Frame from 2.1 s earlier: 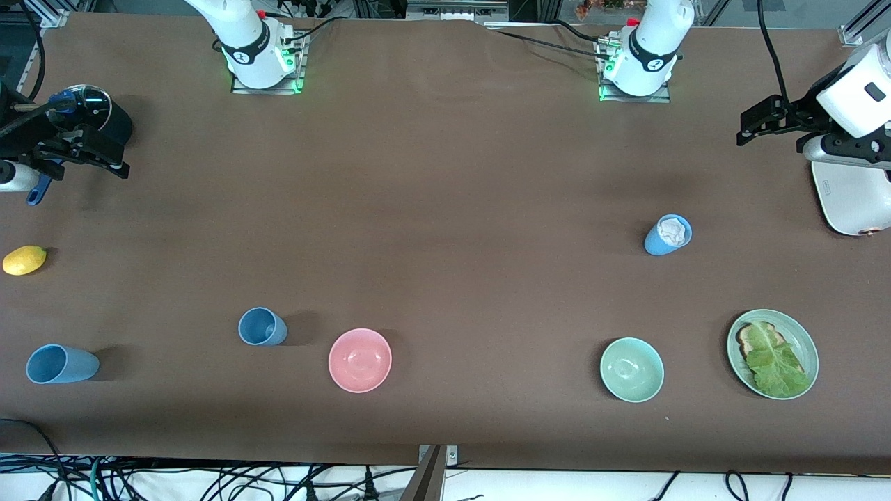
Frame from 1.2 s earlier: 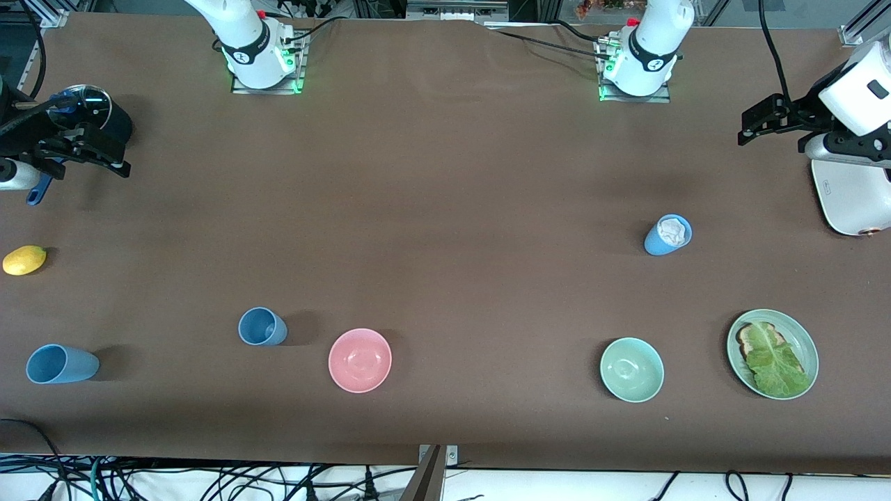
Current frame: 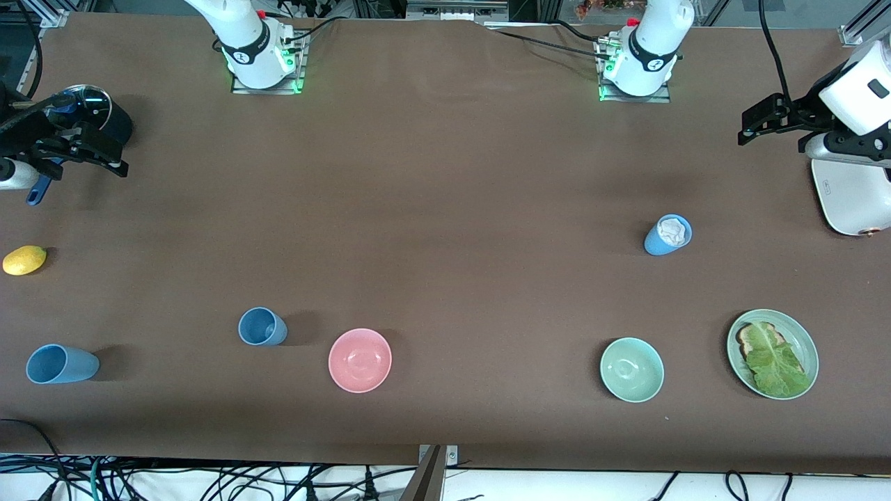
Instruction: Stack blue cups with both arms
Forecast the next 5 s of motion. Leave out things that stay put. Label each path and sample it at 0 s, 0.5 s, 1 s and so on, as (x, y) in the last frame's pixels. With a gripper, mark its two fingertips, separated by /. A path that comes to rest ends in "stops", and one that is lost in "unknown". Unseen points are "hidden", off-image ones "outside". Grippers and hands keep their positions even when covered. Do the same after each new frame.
robot's left gripper: (742, 139)/(798, 146) (741, 139)/(797, 146) (741, 139)/(797, 146) (741, 139)/(797, 146) (741, 139)/(797, 146) (732, 157)/(786, 164) (700, 199)/(748, 205) (674, 232)/(719, 238) (677, 256)/(719, 263) (682, 252)/(723, 262) (681, 227)/(722, 237)
robot's right gripper: (63, 174)/(123, 172) (63, 175)/(123, 172) (63, 175)/(123, 171) (62, 175)/(123, 171) (62, 175)/(123, 171) (63, 175)/(123, 171) (63, 174)/(123, 171) (68, 178)/(128, 175) (75, 184)/(133, 181) stops

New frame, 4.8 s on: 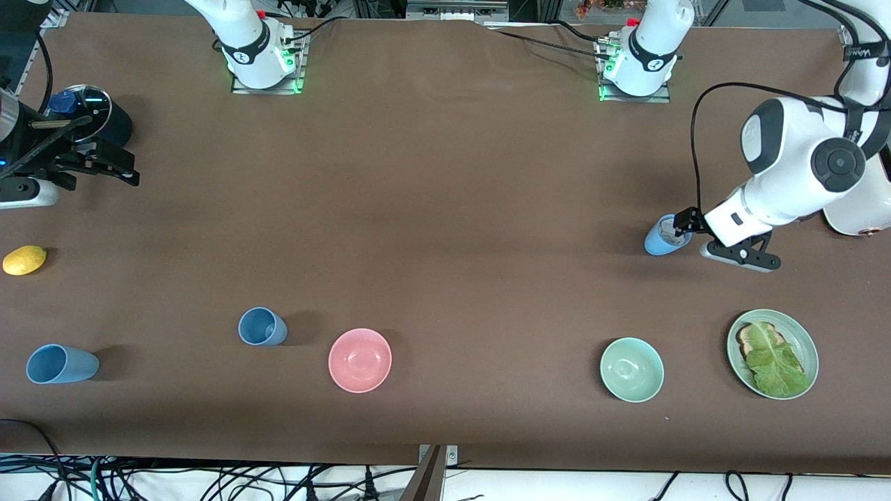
blue cup with white contents: (668, 235) (668, 235) (668, 235) (668, 235) (668, 235) (668, 234) (669, 234) (681, 231) (679, 227) (628, 219) (548, 209)
robot's left gripper: (679, 233)/(721, 244) (680, 226)/(720, 236) (674, 222)/(713, 232) (673, 224)/(711, 234) (668, 230)/(706, 240) (671, 235)/(696, 242) (682, 240)/(685, 240) (692, 238)/(695, 239) (702, 236)/(705, 236) (647, 222)/(650, 223) (563, 211)/(565, 211)
robot's right gripper: (76, 184)/(134, 181) (78, 184)/(136, 180) (79, 184)/(137, 179) (79, 183)/(137, 179) (79, 183)/(137, 179) (80, 184)/(138, 179) (82, 184)/(140, 180) (86, 192)/(143, 187) (89, 198)/(146, 193) (93, 204)/(149, 199) (98, 213)/(153, 209)

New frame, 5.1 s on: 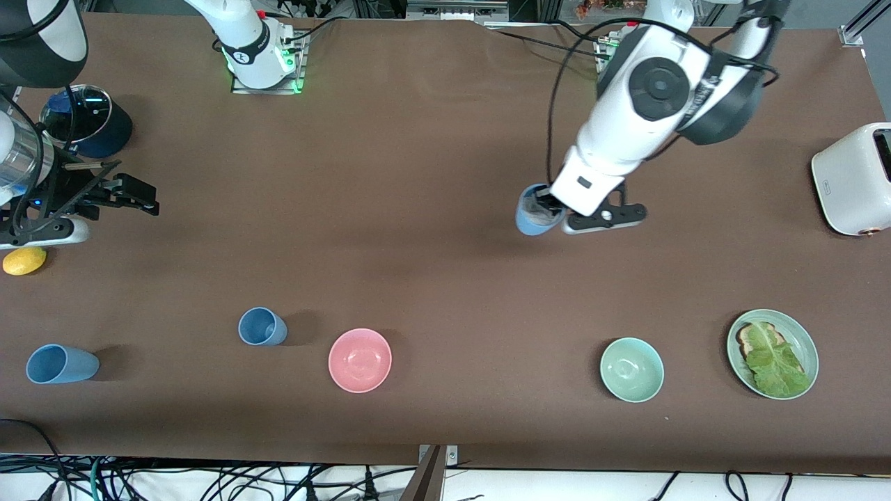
blue cup with white contents: (539, 209) (457, 203) (437, 228) (437, 244) (439, 255) stops
robot's left gripper: (550, 209)/(553, 209) (472, 200)/(475, 199) (449, 223)/(451, 222) (446, 245)/(448, 244) (451, 252)/(453, 250) (445, 258)/(462, 251) (436, 261)/(470, 246) (431, 263)/(467, 251) (439, 246)/(478, 235) (455, 213)/(501, 202) (496, 217)/(548, 211)
robot's right gripper: (99, 214)/(154, 210) (106, 228)/(160, 224) (119, 249)/(171, 244) (142, 278)/(190, 274) (166, 296)/(212, 292) (188, 313)/(231, 309) (199, 323)/(241, 318) (205, 326)/(246, 321) (212, 328)/(251, 324) (229, 328)/(249, 325) (239, 328)/(241, 327)

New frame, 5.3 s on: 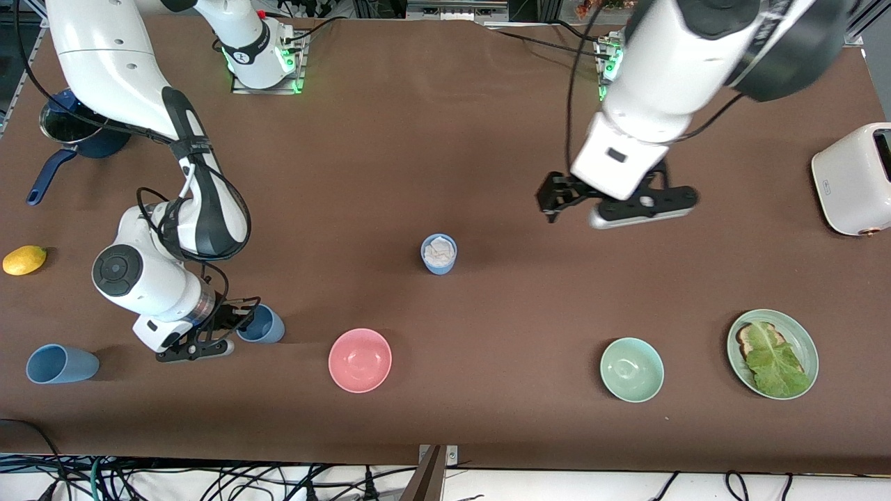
empty blue cup: (259, 324) (282, 303) (337, 272) (404, 245) (437, 233) (439, 238) (439, 241) stops
robot's left gripper: (551, 217)/(604, 208) (675, 233)/(723, 211) (736, 232)/(788, 214) (794, 225)/(855, 220) (801, 199)/(862, 195) (791, 187)/(854, 186) (785, 166)/(848, 173) (775, 163)/(836, 169) (770, 154)/(830, 154) (754, 150)/(815, 151) (750, 152)/(811, 154)
robot's right gripper: (239, 328)/(241, 327) (256, 308)/(258, 308) (319, 274)/(321, 274) (387, 239)/(389, 239) (413, 231)/(415, 231) (414, 234)/(417, 235) (419, 236)/(421, 237) (419, 237)/(421, 237) (418, 240)/(422, 241) (395, 236)/(431, 246) (319, 248)/(366, 256)

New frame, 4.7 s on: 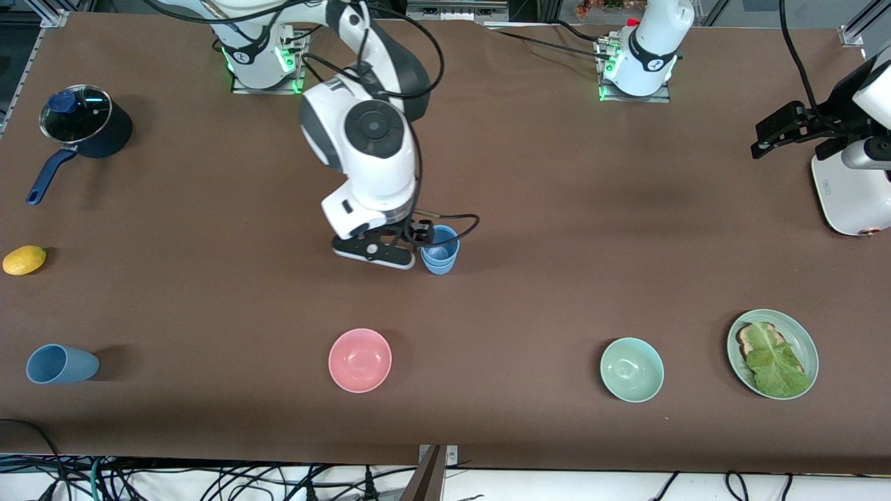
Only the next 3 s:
robot's right gripper: (367, 238)/(412, 248) (289, 251)/(338, 256) (206, 242)/(260, 241) (108, 189)/(166, 189) (84, 157)/(141, 158) stops

